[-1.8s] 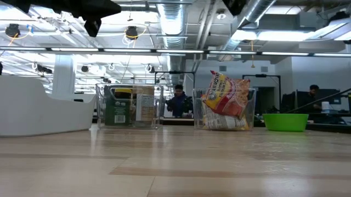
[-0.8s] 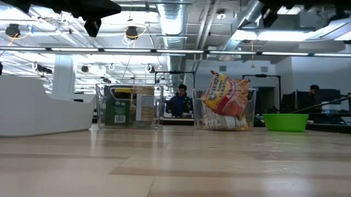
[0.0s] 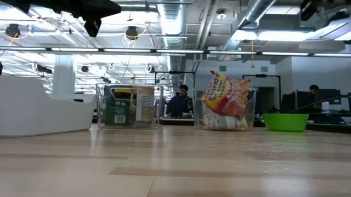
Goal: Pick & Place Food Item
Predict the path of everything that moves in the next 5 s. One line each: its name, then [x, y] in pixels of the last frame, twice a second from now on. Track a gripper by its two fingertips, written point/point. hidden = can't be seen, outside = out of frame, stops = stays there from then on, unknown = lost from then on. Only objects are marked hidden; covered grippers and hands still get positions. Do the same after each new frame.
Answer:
robot's left gripper: [121, 10]/[121, 10] [121, 10]/[121, 10] [121, 10]/[121, 10] [121, 10]/[121, 10] [121, 10]/[121, 10] [120, 9]/[120, 9] outside outside outside outside outside
robot's right gripper: outside outside outside outside [281, 21]/[280, 21] [278, 35]/[278, 35] [278, 47]/[278, 48] stops

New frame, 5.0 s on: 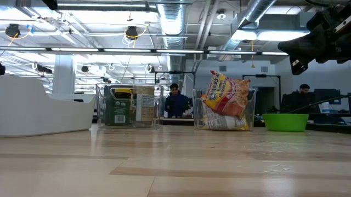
robot's left gripper: outside outside [88, 12]/[88, 12] [92, 28]/[91, 28] [95, 37]/[94, 37] stops

